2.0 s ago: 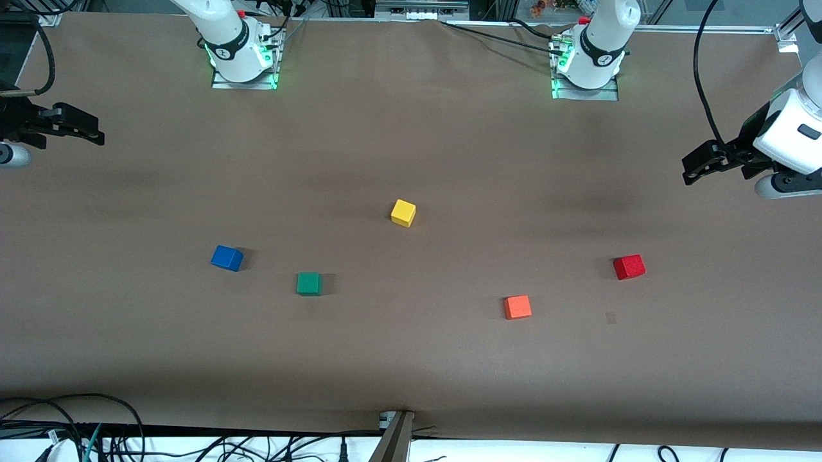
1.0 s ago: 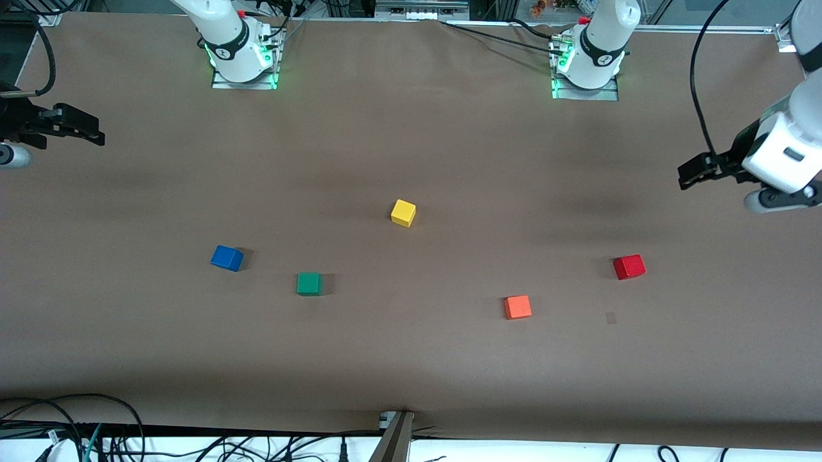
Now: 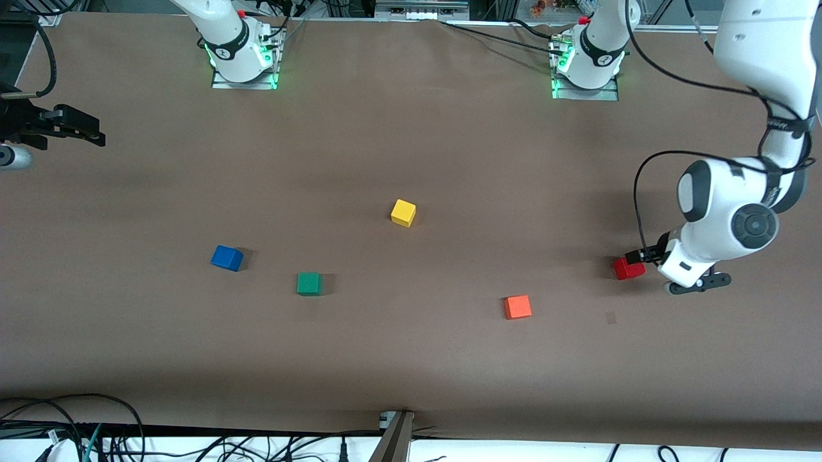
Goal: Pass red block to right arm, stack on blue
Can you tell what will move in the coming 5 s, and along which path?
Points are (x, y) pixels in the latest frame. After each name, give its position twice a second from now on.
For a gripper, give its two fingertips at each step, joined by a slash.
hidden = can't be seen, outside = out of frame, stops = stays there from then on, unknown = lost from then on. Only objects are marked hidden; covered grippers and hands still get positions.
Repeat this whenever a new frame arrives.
red block: (629, 267) (629, 267) (632, 273) (613, 291) (540, 279) (451, 251) (407, 233) (369, 216) (362, 213) stops
robot's left gripper: (629, 260)/(664, 253) (618, 271)/(651, 265) (621, 273)/(641, 273) (606, 285)/(627, 295) (534, 270)/(548, 290) (451, 237)/(456, 266) (371, 198)/(371, 231) stops
robot's right gripper: (48, 145)/(101, 141) (48, 145)/(101, 141) (47, 146)/(101, 143) (57, 160)/(109, 156) (126, 191)/(166, 185) (227, 210)/(245, 206) (317, 205)/(321, 200) (332, 205)/(328, 201) (347, 219)/(345, 220) (368, 222)/(369, 224) (373, 223)/(374, 226)

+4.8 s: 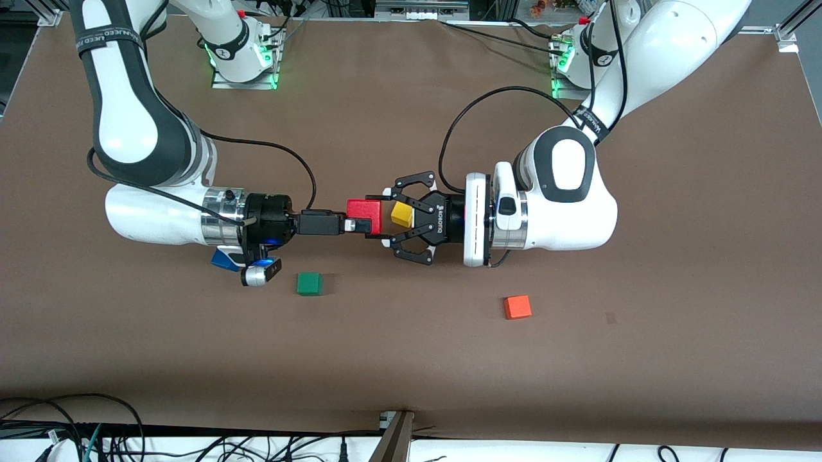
red block: (365, 216) (352, 222) (318, 236) (260, 248) (221, 252) stops
robot's left gripper: (367, 200)/(366, 233) (376, 195)/(377, 249) (470, 276)/(484, 330) (569, 308)/(592, 353) (665, 252)/(705, 287) (693, 183)/(747, 205) (696, 146)/(751, 160) (697, 144)/(751, 160) (698, 152)/(751, 167) (691, 147)/(743, 152) (694, 148)/(746, 151)
robot's right gripper: (373, 223)/(374, 226) (370, 225)/(371, 228) (318, 248)/(330, 248) (245, 258)/(268, 255) (203, 262)/(226, 262) (199, 259)/(221, 262) (200, 258)/(222, 262) (200, 259)/(225, 263) (166, 262)/(206, 267) (115, 218)/(164, 217) (91, 182)/(144, 179)

